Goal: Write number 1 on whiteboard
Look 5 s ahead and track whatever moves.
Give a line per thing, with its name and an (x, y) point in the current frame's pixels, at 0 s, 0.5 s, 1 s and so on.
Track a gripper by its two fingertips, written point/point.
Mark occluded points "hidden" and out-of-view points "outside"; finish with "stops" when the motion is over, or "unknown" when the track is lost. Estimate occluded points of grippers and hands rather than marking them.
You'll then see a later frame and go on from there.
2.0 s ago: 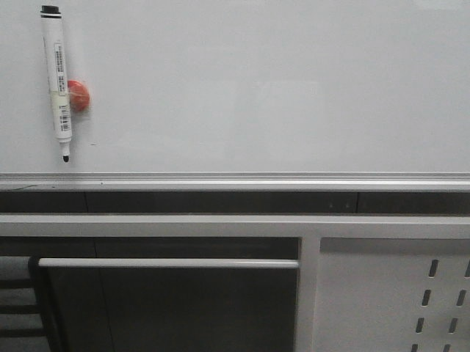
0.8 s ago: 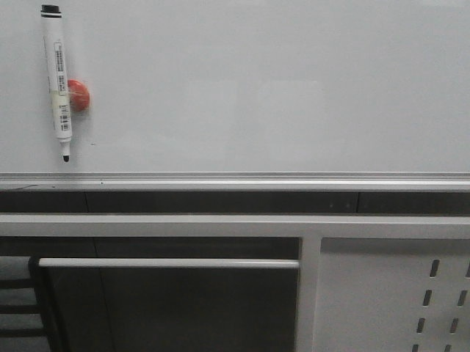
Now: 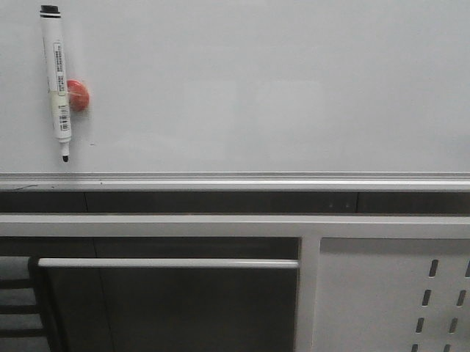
white marker with red magnet: (59, 82) (59, 82) (59, 82) (59, 82) (59, 82) (59, 82) (59, 82) (59, 82) (59, 82) (57, 83) (59, 97)
left gripper: outside outside outside outside outside (15, 139)/(68, 126) (41, 144)/(78, 125) (60, 165)/(85, 144) (67, 175)/(88, 154) (76, 159)/(89, 139) (70, 173)/(90, 147)

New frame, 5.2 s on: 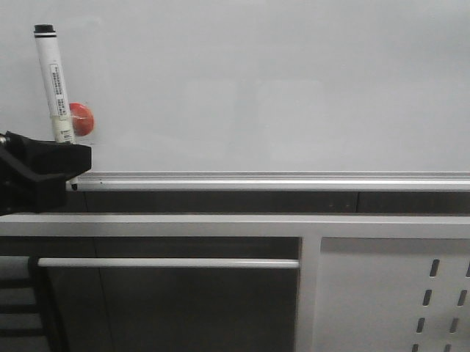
white marker with red magnet: (60, 106) (44, 158) (91, 175) (138, 191) (184, 208) (210, 146) (242, 122) (261, 112) (271, 116) (302, 96) (359, 60)
left gripper: (63, 189)/(90, 158) (70, 229)/(65, 221) (106, 251)/(101, 242) (141, 273)/(138, 263) (176, 295)/(175, 283) (202, 238)/(199, 226) (232, 224)/(228, 210) (249, 216)/(244, 201) (252, 210)/(244, 186) (178, 137)/(179, 130) outside
right gripper: outside outside outside outside (332, 67)/(339, 72) (311, 60)/(302, 50) (302, 18)/(266, 16) (284, 6)/(264, 13) (265, 22)/(277, 24) (296, 14)/(305, 15) (374, 0)/(384, 0)

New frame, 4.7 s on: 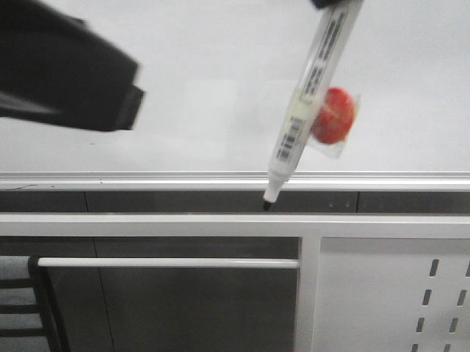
white marker with red magnet: (315, 81) (388, 45) (434, 60) (370, 27) (330, 6) (326, 3) (322, 1) (314, 2) (304, 55) (296, 112) (277, 67)
right gripper: (312, 0)/(320, 0) (415, 0)/(426, 0) (469, 0)/(469, 0) (408, 0)/(415, 0) (367, 0)/(378, 0) (357, 0)/(368, 0) (347, 0)/(358, 0) (332, 0)/(331, 0) (314, 23)/(302, 15) (288, 91)/(288, 72) (298, 21)/(307, 17)

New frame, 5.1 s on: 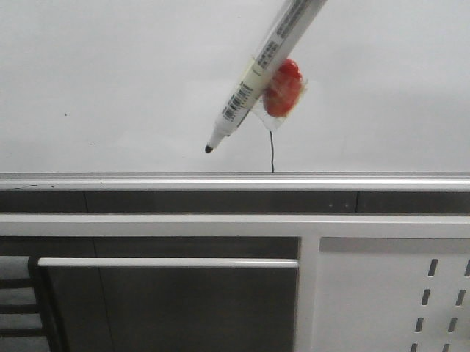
white marker with red magnet: (273, 53) (292, 125) (261, 109) (218, 70) (177, 33) (151, 24) (131, 22) (128, 32) (128, 39) (128, 47) (131, 43)
left gripper: outside outside outside outside (21, 62)/(30, 53) (54, 60)/(76, 50) (68, 91)/(85, 76) (94, 137)/(94, 112) (103, 139)/(100, 122) (100, 150)/(98, 133) (104, 144)/(101, 129)
right gripper: (303, 0)/(312, 0) (300, 35)/(312, 38) (275, 26)/(289, 27) (245, 4)/(259, 5) (206, 0)/(221, 0) (176, 0)/(191, 0) (153, 0)/(168, 0) (151, 0)/(165, 0) outside outside outside

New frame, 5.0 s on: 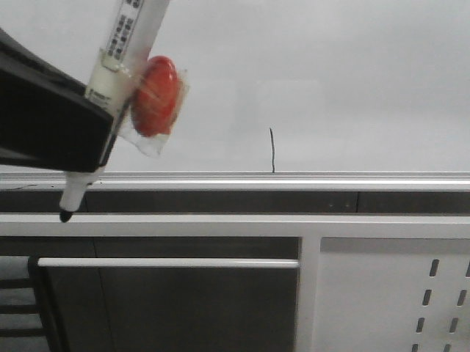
white marker with red magnet: (131, 43) (129, 51) (126, 40) (135, 48) (136, 53) (128, 50) (134, 44) (129, 45) (134, 44) (143, 72) (142, 72)
left gripper: (104, 144)/(101, 129) (113, 122)/(107, 114) (131, 103)/(126, 99) (149, 106)/(140, 102) (143, 115)/(148, 107) (143, 111)/(144, 102) (158, 95)/(148, 89) (156, 95)/(146, 89) (159, 96)/(149, 89) (167, 129)/(158, 115) (167, 128)/(157, 114)

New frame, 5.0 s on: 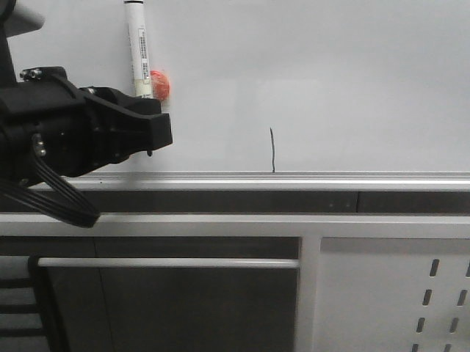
left gripper: (167, 128)/(157, 114) (164, 128)/(159, 114) (137, 143)/(148, 121) (44, 87)/(63, 81) (13, 93)/(18, 90) (6, 131)/(12, 126) (16, 190)/(32, 180) outside outside outside outside

